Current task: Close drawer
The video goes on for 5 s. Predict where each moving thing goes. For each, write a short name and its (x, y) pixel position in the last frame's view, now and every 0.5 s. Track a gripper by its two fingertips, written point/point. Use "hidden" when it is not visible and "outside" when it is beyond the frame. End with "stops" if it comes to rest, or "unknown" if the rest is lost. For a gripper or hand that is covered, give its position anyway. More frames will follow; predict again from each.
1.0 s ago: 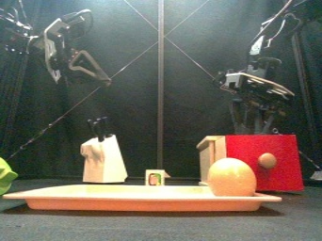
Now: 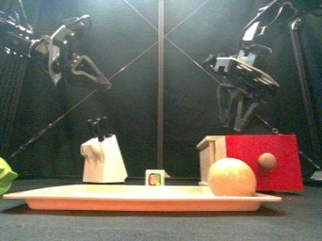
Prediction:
wooden drawer with red front: (255, 163) (255, 163) (255, 163) (255, 163) (255, 163) (255, 163) (255, 163) (255, 163) (252, 163) (242, 163) (238, 163)
left gripper: (111, 86)/(109, 88) (123, 83)/(122, 85) (136, 80)/(135, 82) (158, 97)/(157, 98) (183, 119)/(181, 120) (198, 134)/(196, 135) (205, 143)/(203, 144) (206, 144)/(204, 145) (204, 144)/(202, 145) stops
right gripper: (224, 128)/(237, 131) (232, 125)/(241, 127) (239, 123)/(244, 124) (250, 128)/(254, 129) (261, 135)/(266, 135) (267, 140)/(273, 140) (270, 143)/(275, 144) (264, 147)/(269, 147) (259, 150)/(264, 151) (246, 153)/(250, 153) (237, 154)/(241, 154)

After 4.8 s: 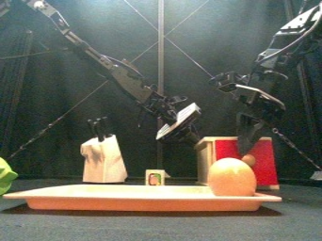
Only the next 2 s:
left gripper: (202, 144)/(200, 145) (201, 143)/(199, 144) (201, 143)/(199, 144) (192, 122)/(190, 123) (186, 106)/(184, 107)
right gripper: (240, 154)/(243, 155) (233, 152)/(236, 153) (225, 150)/(229, 151) (222, 143)/(226, 143) (220, 136)/(223, 137)

